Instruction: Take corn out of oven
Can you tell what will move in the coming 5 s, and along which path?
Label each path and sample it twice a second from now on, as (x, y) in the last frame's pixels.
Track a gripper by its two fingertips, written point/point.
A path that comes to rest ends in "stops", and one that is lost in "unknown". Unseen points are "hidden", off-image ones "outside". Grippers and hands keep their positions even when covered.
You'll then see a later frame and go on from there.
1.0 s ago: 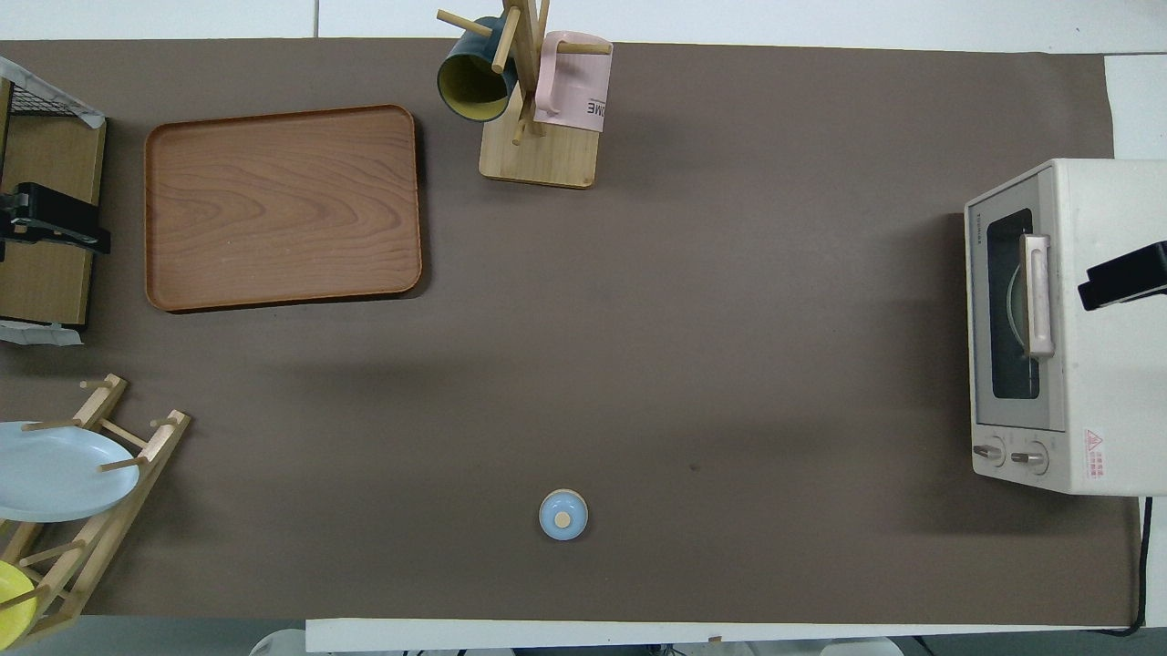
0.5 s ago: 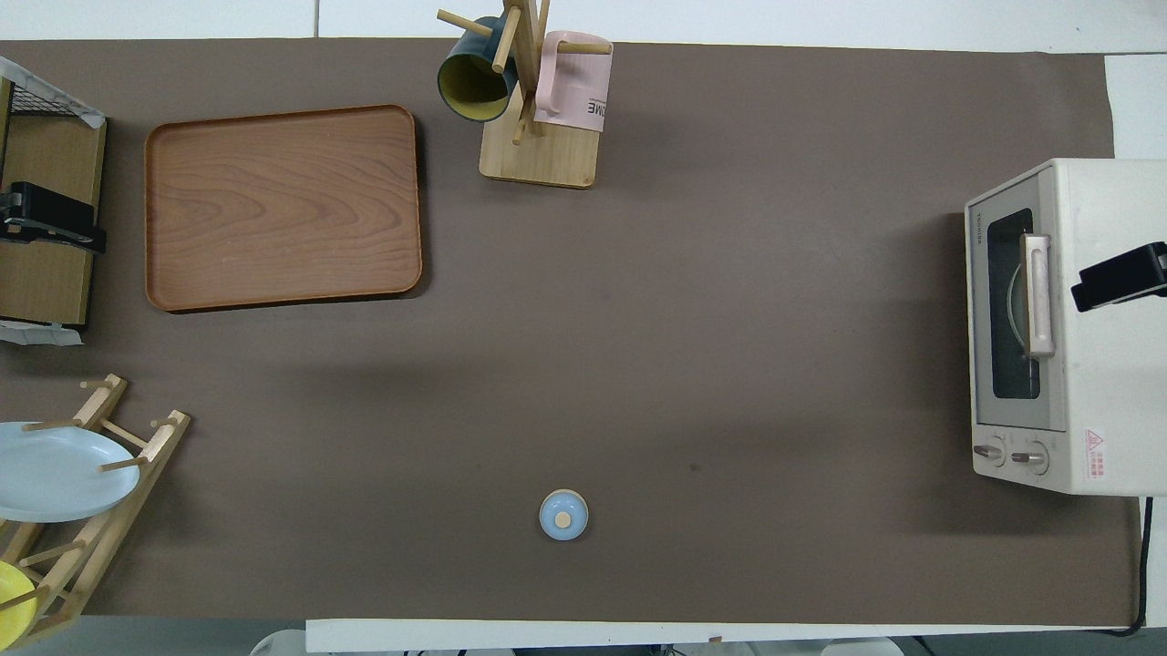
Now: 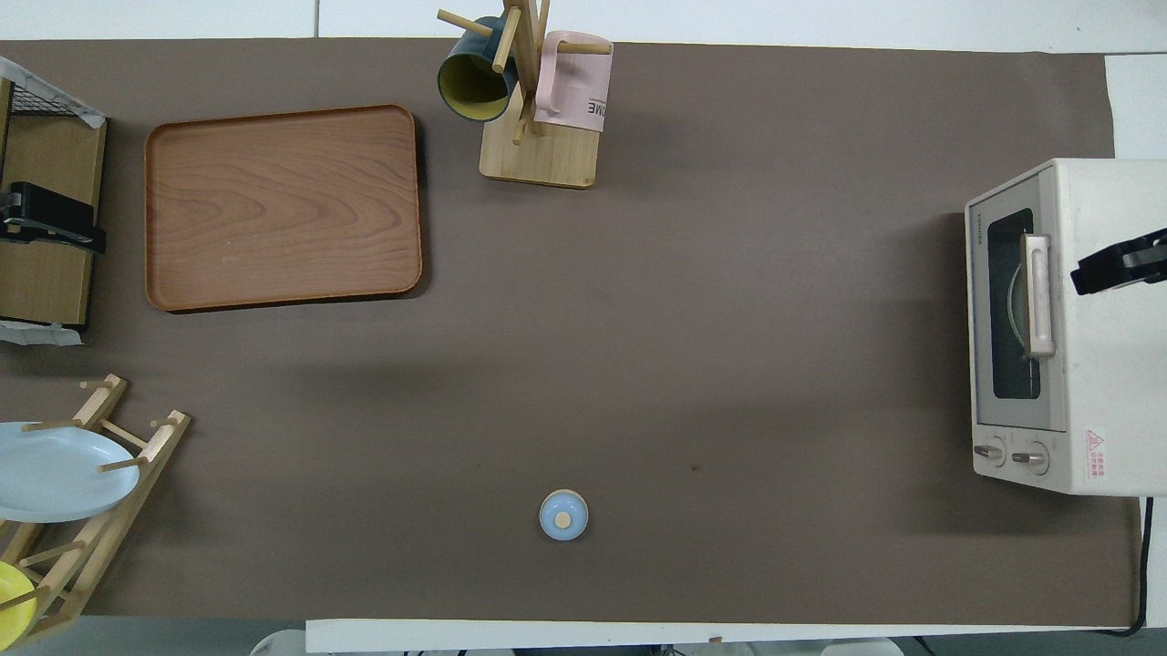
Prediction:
toaster oven door: (1014, 302) (1014, 302) (1014, 302) (1014, 302) (990, 301) (930, 307) (915, 313) stops
light green plate: hidden hidden hidden hidden hidden (1022, 306) (1014, 306) (1013, 306) (1007, 306) hidden (837, 284)
yellow corn cob: hidden hidden hidden hidden hidden (1027, 317) (1018, 317) (1018, 317) hidden hidden (846, 282)
robot's right gripper: (1155, 267)/(1088, 283) (1048, 278)/(1047, 278) (1047, 290)/(1047, 290) (1044, 294)/(1043, 294) (1002, 291)/(1001, 291) (873, 278)/(872, 279) (844, 272)/(843, 272) (873, 244)/(853, 249) (956, 279)/(915, 282) (946, 291)/(933, 293) (864, 280)/(861, 281)

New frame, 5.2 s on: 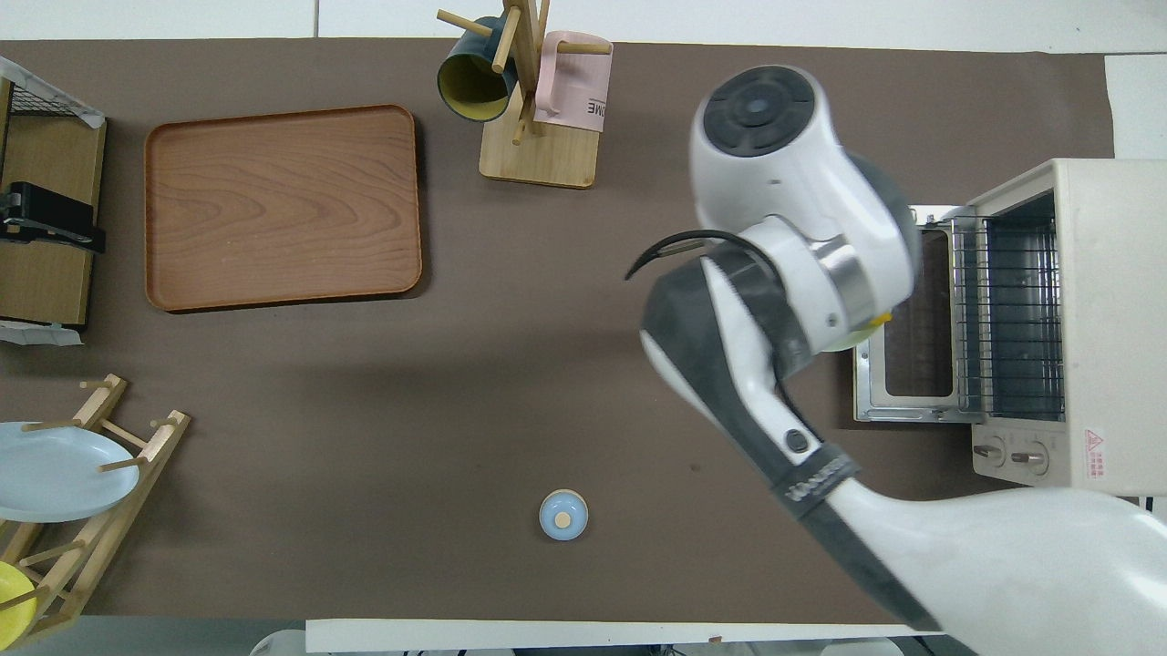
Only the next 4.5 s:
toaster oven door: (915, 313) (915, 313) (915, 313) (915, 313) (915, 313) (916, 313) (931, 309) (981, 303) (1014, 302) (1014, 302)
light green plate: (837, 284) (626, 301) (558, 308) stops
yellow corn cob: (846, 282) (632, 298) (558, 304) (558, 304) (558, 304) (518, 286) (348, 228) (249, 213) stops
robot's left gripper: (89, 241)/outside (89, 241)/outside (89, 242)/outside (339, 262)/(264, 292) (543, 285)/(484, 319) (554, 288)/(522, 308) (323, 202)/(282, 211) (268, 182)/(203, 181) (90, 217)/outside (59, 229)/outside
robot's right gripper: (774, 282)/(772, 283) (530, 306)/(528, 306) (517, 296)/(490, 292) (737, 246)/(694, 246) (831, 301)/(821, 302) (848, 315)/(840, 317) (876, 306)/(868, 309) (1002, 280)/(992, 284) (1058, 274)/(1030, 282) outside/(1139, 272)

